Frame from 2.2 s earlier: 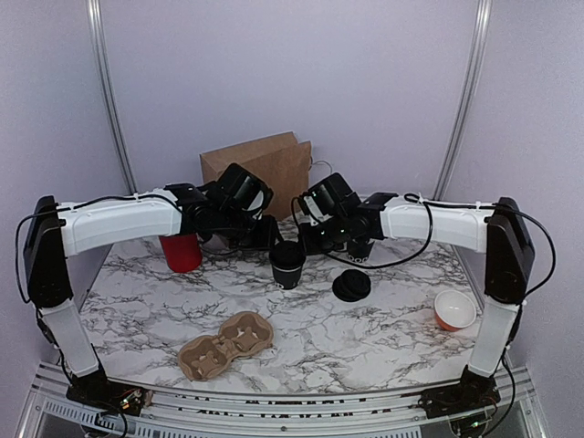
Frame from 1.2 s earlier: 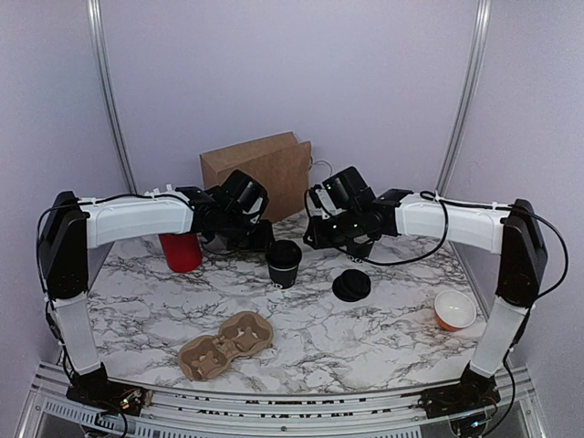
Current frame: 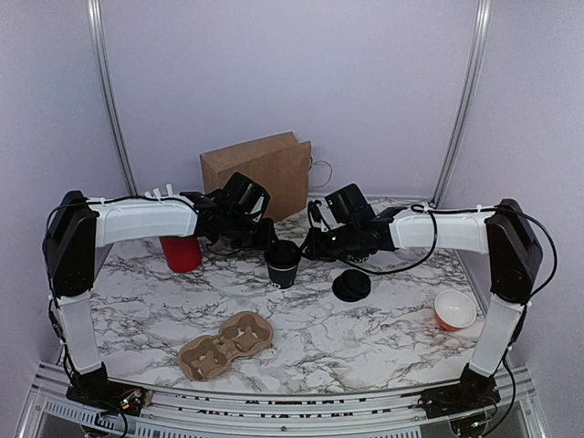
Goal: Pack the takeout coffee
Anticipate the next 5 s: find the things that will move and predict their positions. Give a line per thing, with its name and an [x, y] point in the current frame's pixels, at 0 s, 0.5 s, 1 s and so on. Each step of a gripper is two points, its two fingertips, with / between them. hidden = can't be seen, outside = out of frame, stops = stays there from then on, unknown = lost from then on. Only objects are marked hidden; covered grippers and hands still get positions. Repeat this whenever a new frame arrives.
black coffee cup with lid: [282, 264] [279, 264] [278, 265] [283, 268] [287, 272] stops
robot's left gripper: [268, 245]/[277, 245] [264, 248]/[273, 247] [263, 248]/[272, 247] [269, 253]/[277, 251] [272, 255]/[281, 254] stops
robot's right gripper: [299, 253]/[305, 254] [295, 257]/[300, 257] [294, 257]/[300, 256] [300, 254]/[306, 254] [304, 251]/[309, 252] [308, 266]/[313, 267] [306, 267]/[312, 267] [306, 263]/[312, 264] [303, 267]/[308, 267] [306, 264]/[311, 264] [307, 245]/[310, 245]

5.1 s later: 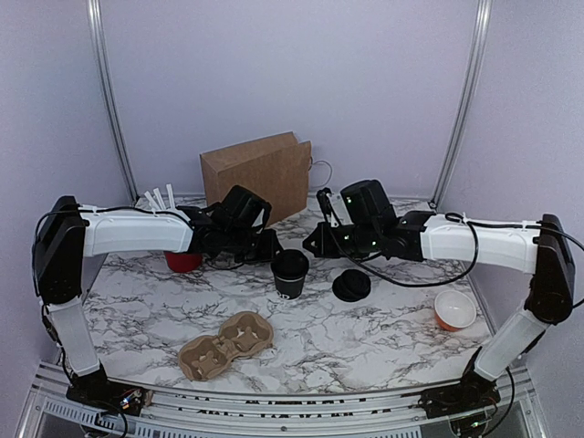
robot's left gripper: [274, 256]/[283, 255] [274, 256]/[283, 255] [275, 257]/[284, 256] [275, 257]/[284, 256] [273, 255]/[283, 255] [278, 229]/[279, 229] [284, 243]/[284, 243] [287, 249]/[287, 249] [286, 269]/[286, 269] [283, 262]/[283, 262] [282, 259]/[282, 259]
robot's right gripper: [303, 245]/[305, 245] [295, 248]/[295, 248] [298, 259]/[298, 259] [297, 257]/[297, 257] [297, 259]/[298, 260] [298, 258]/[298, 259] [291, 252]/[291, 253] [293, 252]/[294, 253] [292, 258]/[293, 258] [292, 258]/[293, 259] [291, 254]/[292, 254]

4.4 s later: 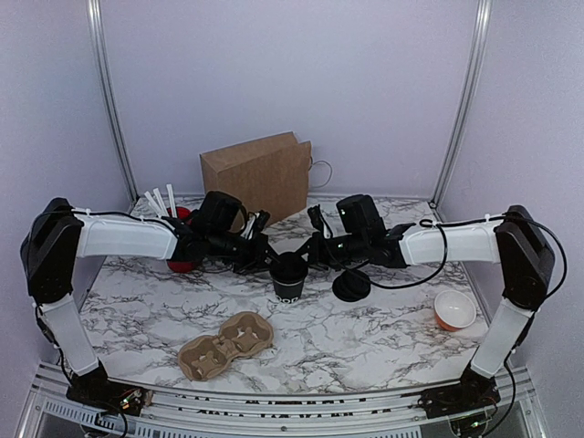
black coffee cup with lid: [288, 276] [288, 276] [289, 276] [289, 276] [288, 275] [289, 274] [289, 274] [288, 271] [289, 272] [279, 275] [269, 277]
robot's right gripper: [292, 258]/[293, 259] [291, 254]/[292, 255] [288, 267]/[288, 267] [286, 268]/[287, 269] [271, 276]/[272, 275] [279, 273]/[281, 272] [280, 267]/[282, 266] [284, 269]/[287, 268] [301, 259]/[303, 260] [298, 261]/[300, 262] [289, 273]/[291, 274]

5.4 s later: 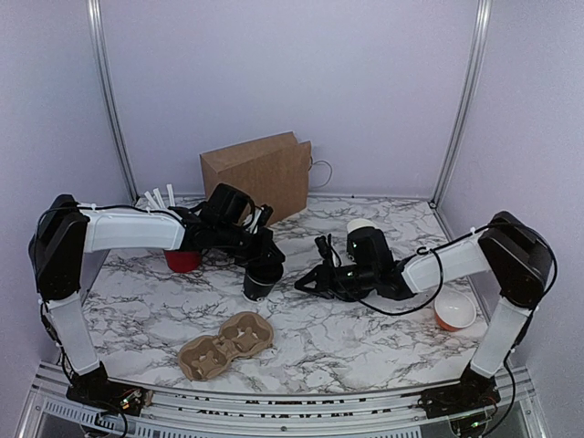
robot's left gripper: [283, 260]/[283, 260] [281, 260]/[281, 260] [273, 245]/[273, 245] [259, 240]/[266, 239] [228, 229]/[259, 225] [196, 194]/[230, 184] [193, 191]/[226, 181] stops
robot's right gripper: [296, 285]/[298, 286] [288, 263]/[291, 264] [280, 253]/[285, 253] [279, 242]/[294, 242] [266, 235]/[292, 227] [239, 263]/[267, 248] [237, 254]/[264, 240] [238, 264]/[263, 250] stops

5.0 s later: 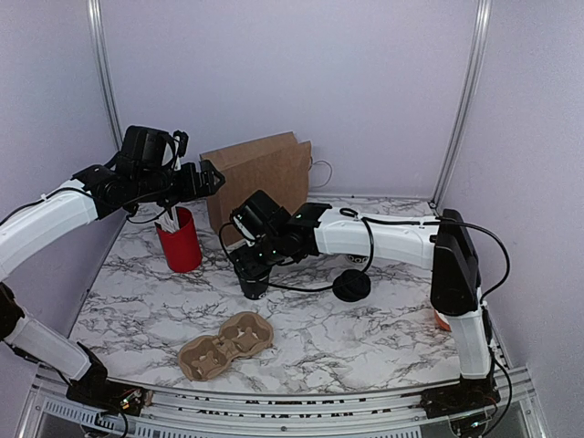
black coffee cup with lid: [253, 274] [255, 274] [276, 277] [334, 284] [388, 271] [407, 263] stops
robot's left gripper: [191, 190]/[223, 180] [190, 191]/[223, 180] [191, 192]/[223, 181] [199, 196]/[230, 185] [199, 193]/[230, 181] [196, 190]/[228, 178] [196, 190]/[227, 178] [195, 192]/[226, 180] [193, 191]/[225, 180] [189, 171]/[220, 158] [200, 160]/[213, 153]
robot's right gripper: [238, 268]/[264, 254] [241, 266]/[265, 253] [264, 266]/[289, 253] [321, 270]/[347, 260] [381, 250]/[408, 247] [400, 242]/[426, 241] [398, 249]/[427, 248] [398, 247]/[429, 247] [396, 226]/[429, 229] [375, 215]/[408, 217] [377, 195]/[409, 199]

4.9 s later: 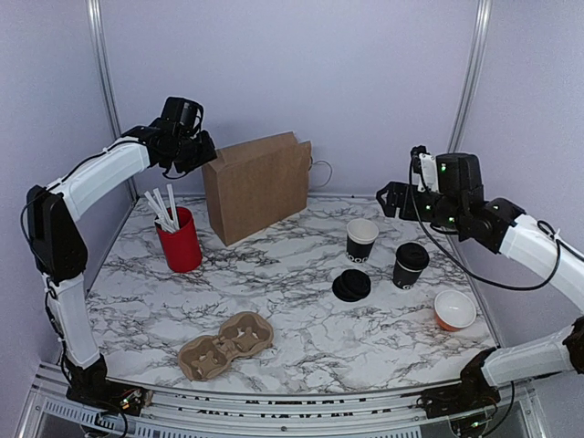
brown paper bag: [256, 186] [256, 186] [257, 187] [260, 188] [248, 179] [243, 168] [248, 162] [253, 158] [248, 152] [258, 139] [273, 154]
robot's left gripper: [200, 160]/[213, 153] [199, 162]/[210, 156] [204, 163]/[209, 161] [208, 161]/[208, 161] [206, 136]/[206, 136] [208, 109]/[208, 109] [211, 107]/[211, 107] [211, 101]/[211, 101] [209, 94]/[209, 94] [198, 95]/[199, 94] [201, 124]/[209, 118]
robot's right gripper: [377, 195]/[409, 199] [376, 199]/[407, 203] [376, 198]/[406, 203] [368, 200]/[398, 205] [359, 197]/[389, 201] [351, 192]/[376, 192] [330, 200]/[352, 196] [319, 213]/[336, 208] [315, 198]/[319, 197] [330, 165]/[330, 165] [330, 128]/[331, 128]

